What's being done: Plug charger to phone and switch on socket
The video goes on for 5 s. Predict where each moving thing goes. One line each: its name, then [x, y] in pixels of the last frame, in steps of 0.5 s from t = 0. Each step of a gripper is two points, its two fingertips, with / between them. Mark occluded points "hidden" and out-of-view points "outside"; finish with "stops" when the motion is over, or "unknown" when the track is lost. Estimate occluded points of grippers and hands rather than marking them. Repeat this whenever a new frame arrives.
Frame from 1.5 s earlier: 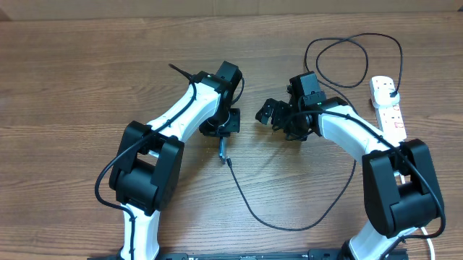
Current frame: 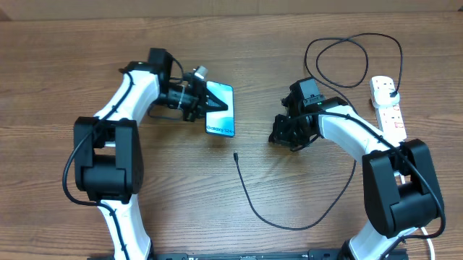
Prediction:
Galaxy S24+ phone: [220, 109] [205, 99] [192, 94] [189, 95] [188, 96] [190, 98] [193, 100] stops
robot's left gripper: [227, 108]/[227, 107] [211, 96]/[211, 95] [196, 91]/[196, 91] [194, 96]/[194, 96] [195, 97]/[195, 96] [196, 97]/[196, 97] [199, 99]/[199, 98] stops
robot's right gripper: [271, 140]/[274, 140] [256, 164]/[269, 163] [238, 176]/[252, 170] [252, 167]/[264, 164] [258, 148]/[272, 147] [257, 139]/[269, 138] [262, 137]/[271, 138] [261, 141]/[269, 142] [260, 139]/[266, 139] stops

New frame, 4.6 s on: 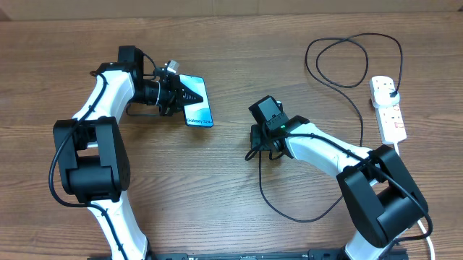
Galaxy S24+ phone: [195, 101] [195, 101] [196, 96] [191, 84] [185, 77] [184, 67] [191, 62] [200, 58] [203, 57] stops
black charger cable plug: hidden hidden hidden [232, 138] [220, 140] [209, 140] [207, 130] [207, 118] [207, 113] stops
robot's left gripper: [202, 100]/[202, 100] [202, 100]/[202, 100] [204, 97]/[204, 96] [200, 79]/[200, 79] [194, 73]/[194, 73] [194, 65]/[194, 65] [205, 53]/[205, 53] [211, 54]/[211, 54] stops
robot's right gripper: [261, 138]/[264, 138] [263, 138]/[263, 138] [260, 139]/[260, 139] [233, 144]/[233, 144] [221, 144]/[221, 144] [213, 142]/[213, 142] [205, 127]/[205, 127] [210, 115]/[210, 115] stops

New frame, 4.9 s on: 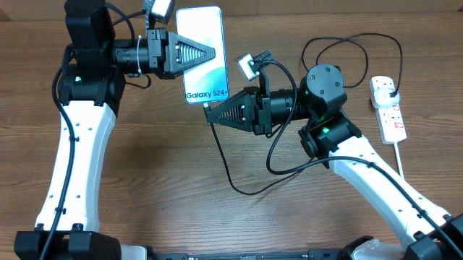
Galaxy S24+ phone: [202, 55] [200, 54] [199, 52] [196, 49] [194, 46] [193, 46] [194, 50] [193, 61] [186, 77] [183, 83] [182, 84]
black charger cable plug: [208, 111] [208, 109] [208, 107] [208, 103] [205, 100] [203, 99] [213, 103] [252, 123] hidden hidden hidden
robot's left gripper: [213, 53]/[213, 53] [212, 53]/[212, 52] [210, 51]/[210, 51] [208, 48]/[208, 47] [206, 45]/[206, 45] [205, 46]/[205, 45] [205, 47]/[205, 47] [203, 60]/[203, 60] [193, 75]/[194, 75] [190, 82]/[190, 82] [189, 82]/[190, 82]
robot's right gripper: [210, 113]/[210, 113] [211, 112]/[211, 112] [213, 108]/[213, 108] [212, 103]/[212, 103] [210, 99]/[210, 99] [205, 100]/[205, 100] [213, 98]/[213, 98] [273, 133]/[273, 133] [294, 143]/[294, 143] [291, 147]/[295, 148] [291, 153]/[298, 154]

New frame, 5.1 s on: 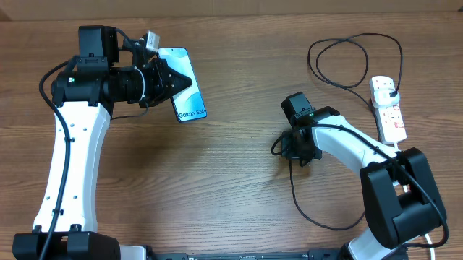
Galaxy S24+ phone: [182, 84] [182, 84] [185, 80] [188, 77] [191, 78] [203, 78] [210, 75] [211, 73] stops
black charger cable plug: hidden hidden hidden [265, 138] [244, 145] [241, 143] [236, 137] [227, 134] [222, 131] [222, 127] [222, 124]
robot's left gripper: [189, 82]/[190, 82] [189, 82]/[190, 82] [190, 82]/[190, 82] [198, 72]/[198, 72] [200, 78]/[200, 78] [215, 74]/[215, 74] [223, 72]/[223, 72] [221, 69]/[222, 69] [222, 69]/[222, 69] [222, 69]/[222, 69] [222, 64]/[222, 64]
robot's right gripper: [291, 154]/[297, 155] [292, 153]/[295, 154] [293, 154]/[293, 154] [263, 140]/[263, 140] [243, 155]/[243, 155] [243, 152]/[243, 152] [241, 141]/[241, 141] [227, 142]/[227, 142] [226, 139]/[226, 139] [225, 136]/[225, 136] [225, 135]/[225, 135]

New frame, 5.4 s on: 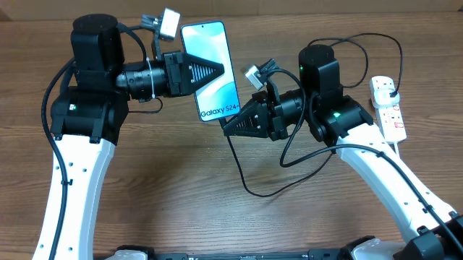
Galaxy S24+ phone: [210, 71] [211, 69] [213, 64] [213, 65] [213, 65] [212, 66] [211, 64] [207, 63] [205, 61] [205, 70] [192, 93]
black charger cable plug: [223, 122] [224, 122] [225, 123] [225, 123] [226, 123] [225, 122] [224, 120] [222, 118] [217, 115] [233, 124] hidden
robot's left gripper: [221, 68]/[222, 68] [223, 70]/[223, 70] [224, 60]/[224, 60] [224, 59]/[224, 59] [224, 63]/[225, 63] [224, 64]/[224, 64] [224, 63]/[224, 63] [220, 61]/[220, 61] [216, 57]/[216, 57] [217, 66]/[217, 66] [195, 91]/[195, 91]
robot's right gripper: [226, 129]/[226, 129] [229, 131]/[229, 131] [229, 130]/[229, 130] [229, 130]/[229, 130] [229, 129]/[229, 129] [228, 128]/[228, 128] [228, 126]/[228, 126] [226, 119]/[226, 119] [215, 115]/[215, 115] [232, 118]/[232, 118] [283, 137]/[283, 137]

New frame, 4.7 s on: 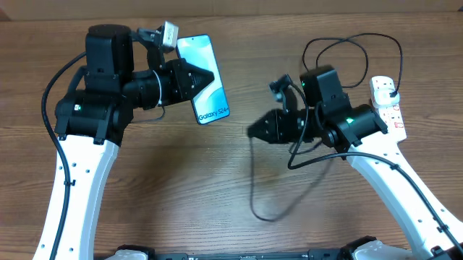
Galaxy S24+ phone: [203, 79] [184, 102] [190, 121] [191, 121] [191, 120] [195, 118] [205, 116] [215, 116] [222, 116] [227, 113] [229, 102]
black charger cable plug: [250, 132] hidden [268, 151] hidden hidden hidden [261, 151] [257, 157] [249, 166] [242, 171] [239, 159]
robot's left gripper: [209, 76]/[210, 76] [188, 100]/[188, 100] [194, 121]/[195, 121] [195, 120]/[195, 120] [195, 119]/[196, 119] [196, 119]/[196, 119] [213, 112]/[213, 112] [227, 120]/[228, 120] [234, 118]/[234, 118] [235, 111]/[235, 110] [238, 97]/[238, 97]
robot's right gripper: [254, 132]/[254, 132] [285, 145]/[288, 145] [277, 154]/[295, 153] [264, 153]/[277, 151] [271, 154]/[276, 152] [274, 154]/[274, 154] [270, 154]/[270, 154] [258, 177]/[258, 177] [251, 186]/[251, 186] [244, 175]/[244, 175] [240, 162]/[240, 162]

